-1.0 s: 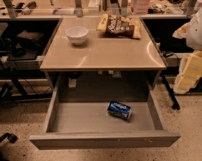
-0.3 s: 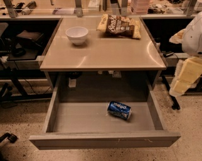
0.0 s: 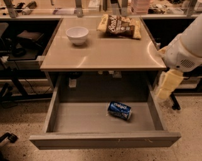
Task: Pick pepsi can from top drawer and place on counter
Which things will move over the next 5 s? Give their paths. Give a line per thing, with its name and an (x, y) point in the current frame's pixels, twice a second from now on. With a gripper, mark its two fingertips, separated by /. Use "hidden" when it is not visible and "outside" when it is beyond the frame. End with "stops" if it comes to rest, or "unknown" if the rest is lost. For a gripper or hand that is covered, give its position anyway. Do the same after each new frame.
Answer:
robot gripper with yellow fingers: (159, 100)/(158, 53) (140, 106)/(142, 69) (133, 110)/(136, 77) (125, 112)/(130, 82) (117, 116)/(125, 88) (111, 120)/(120, 95) (107, 121)/(118, 98) (107, 123)/(118, 98) (107, 121)/(116, 100) (108, 117)/(114, 104) (109, 114)/(114, 101)

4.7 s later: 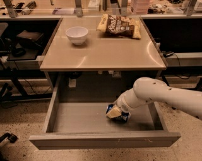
blue pepsi can: (118, 113) (120, 109) (126, 95) (132, 77) (135, 52) (132, 35) (117, 39) (103, 42) (99, 47) (101, 52) (102, 51)
robot gripper with yellow fingers: (108, 116)/(114, 104) (109, 113)/(115, 100) (116, 98)/(120, 86) (121, 80)/(125, 68) (122, 55)/(127, 43) (118, 37)/(123, 26) (105, 40)/(110, 30) (91, 43)/(98, 34) (89, 49)/(95, 40) (90, 53)/(96, 44) (91, 53)/(98, 43)

